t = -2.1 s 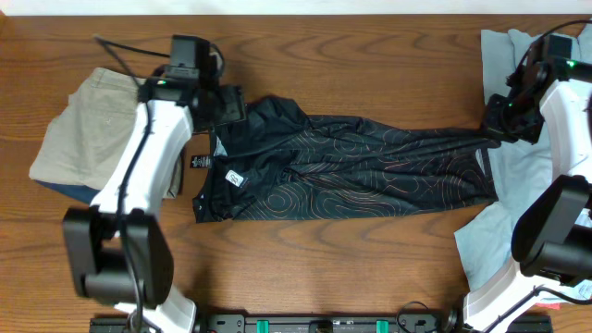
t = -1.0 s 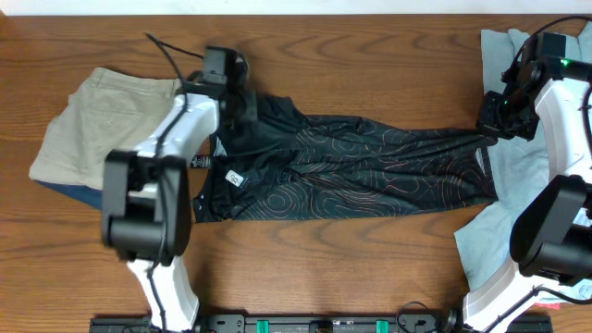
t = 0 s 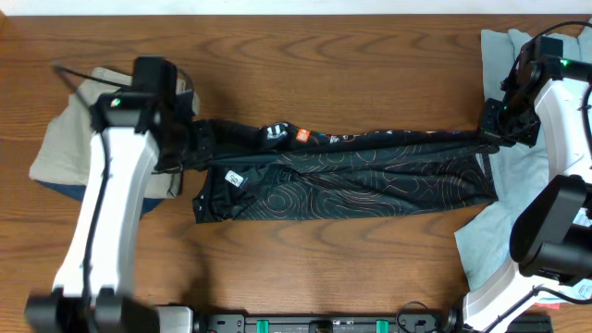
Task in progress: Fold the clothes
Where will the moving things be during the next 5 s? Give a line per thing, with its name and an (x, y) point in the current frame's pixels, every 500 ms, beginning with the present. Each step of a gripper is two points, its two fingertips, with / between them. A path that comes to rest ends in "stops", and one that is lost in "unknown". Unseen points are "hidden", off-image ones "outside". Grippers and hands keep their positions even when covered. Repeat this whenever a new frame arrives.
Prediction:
black printed jersey: (337, 172) (338, 177) (339, 179) (340, 179) (340, 178) (340, 178) (340, 179) (334, 188) stops
robot's left gripper: (206, 155)/(207, 154) (202, 161)/(203, 161) (213, 182)/(214, 182) (221, 136)/(222, 136) (234, 153)/(251, 150) (219, 172)/(248, 169) (228, 198)/(230, 198) (203, 221)/(219, 218) (195, 178)/(227, 170) (221, 163)/(228, 161) (259, 181)/(260, 181)
robot's right gripper: (489, 142)/(489, 142) (492, 153)/(492, 153) (500, 163)/(501, 163) (497, 148)/(498, 148) (481, 158)/(490, 161) (480, 158)/(491, 161) (480, 158)/(491, 161) (479, 167)/(490, 170) stops

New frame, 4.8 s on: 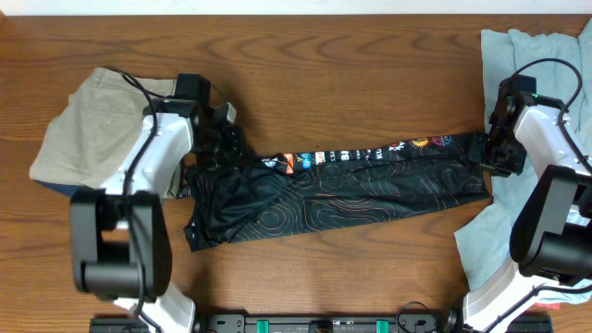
black printed jersey: (331, 190) (331, 191) (331, 191) (331, 191) (331, 191) (330, 189) (323, 184) (313, 181) (313, 181) (337, 180) (348, 179)
robot's left gripper: (249, 162)/(250, 162) (276, 186)/(277, 186) (227, 179)/(228, 179) (199, 209)/(217, 200) (188, 208)/(209, 196) (205, 196)/(210, 194) (185, 173)/(186, 173) (183, 186)/(215, 167) (185, 188)/(219, 167) (181, 193)/(217, 171) (183, 200)/(219, 178)
robot's right gripper: (478, 169)/(490, 173) (478, 169)/(490, 173) (478, 170)/(490, 173) (465, 171)/(484, 175) (467, 171)/(488, 178) (466, 171)/(486, 178) (462, 170)/(483, 177) (450, 166)/(472, 172) (434, 167)/(456, 172) (443, 173)/(443, 173) (479, 152)/(479, 152)

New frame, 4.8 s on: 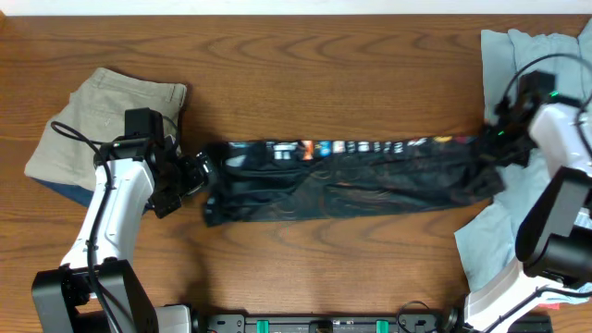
black printed jersey: (352, 179) (342, 179) (332, 179) (324, 179) (324, 179) (324, 179) (324, 179) (324, 179) (324, 179) (327, 179) (309, 181)
robot's left gripper: (182, 200)/(218, 178) (188, 199)/(225, 179) (189, 200)/(226, 179) (189, 200)/(226, 179) (189, 200)/(226, 180) (189, 200)/(226, 180) (189, 200)/(226, 180) (189, 200)/(226, 180) (197, 192)/(234, 178) (231, 191)/(263, 181) (233, 196)/(235, 196)
robot's right gripper: (483, 158)/(483, 158) (431, 151)/(431, 151) (375, 159)/(375, 159) (348, 167)/(356, 165) (378, 164)/(399, 161) (383, 184)/(383, 184) (359, 201)/(359, 201) (351, 203)/(362, 199) (377, 174)/(393, 173) (383, 170)/(400, 169) (401, 173)/(420, 172)

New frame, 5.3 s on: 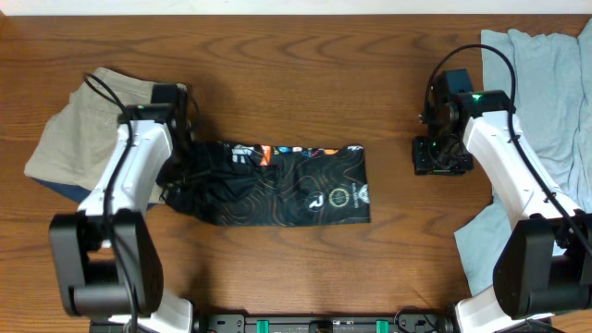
black printed jersey: (272, 184) (289, 184) (306, 185) (313, 185) stops
robot's left gripper: (196, 177)/(197, 177) (278, 173)/(279, 173) (323, 187)/(324, 188) (343, 174)/(371, 178) (254, 155)/(284, 148) (208, 161)/(237, 146) (208, 164)/(237, 149) stops
robot's right gripper: (417, 171)/(436, 172) (418, 173)/(437, 173) (418, 176)/(439, 176) (418, 176)/(438, 176) (374, 168)/(392, 165) (309, 178)/(323, 169) (347, 161)/(349, 161) (378, 174)/(387, 174) (327, 181)/(346, 178) (362, 205)/(362, 205) (381, 204)/(389, 203)

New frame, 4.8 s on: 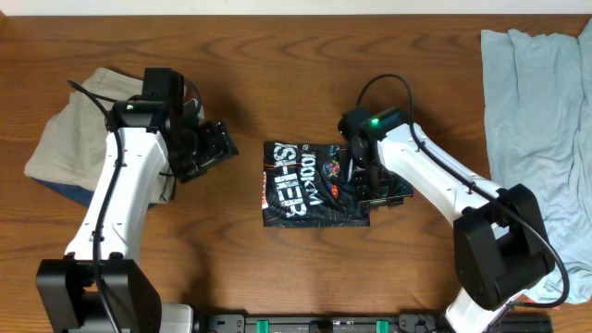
black printed jersey: (316, 185) (316, 185) (317, 185) (321, 183) (327, 181) (327, 181) (321, 179) (255, 143) (139, 108) (99, 131) (93, 134)
robot's left gripper: (208, 166)/(237, 151) (208, 167)/(237, 151) (208, 167)/(238, 151) (208, 167)/(238, 151) (208, 165)/(248, 149) (260, 170)/(297, 167) (305, 189)/(310, 188) (235, 141)/(237, 141) (92, 114)/(94, 113) (52, 169)/(81, 133) (114, 150)/(146, 121)
robot's right gripper: (379, 208)/(388, 207) (353, 174)/(363, 173) (342, 172)/(342, 172) (377, 142)/(382, 143) (382, 168)/(394, 168) (375, 171)/(387, 171) (375, 171)/(387, 171) (383, 172)/(395, 172) (386, 171)/(398, 171) stops

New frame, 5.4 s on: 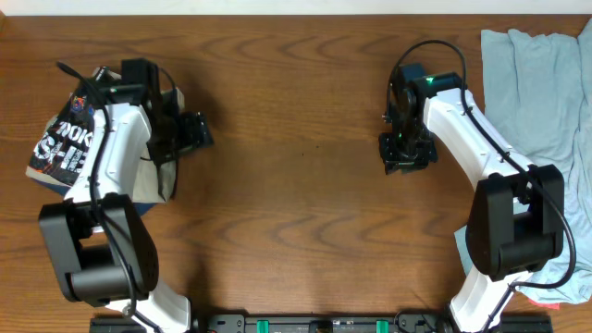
black printed jersey: (78, 129) (72, 124) (58, 125) (57, 126) stops
folded khaki trousers: (111, 140) (98, 138) (84, 136) stops
folded navy garment: (111, 161) (97, 161) (82, 159) stops
robot's left gripper: (181, 152)/(213, 141) (165, 166)/(196, 154) (155, 155)/(184, 140) (214, 172)/(252, 169) (190, 201)/(235, 195) (199, 205)/(246, 209) (186, 214)/(235, 219) stops
robot's right gripper: (388, 172)/(401, 171) (388, 173)/(401, 172) (388, 172)/(401, 172) (385, 164)/(410, 168) (414, 179)/(434, 187) (423, 179)/(454, 185) (433, 193)/(482, 197) (434, 193)/(483, 197) (437, 181)/(488, 180) (427, 183)/(480, 174) (421, 190)/(473, 180)

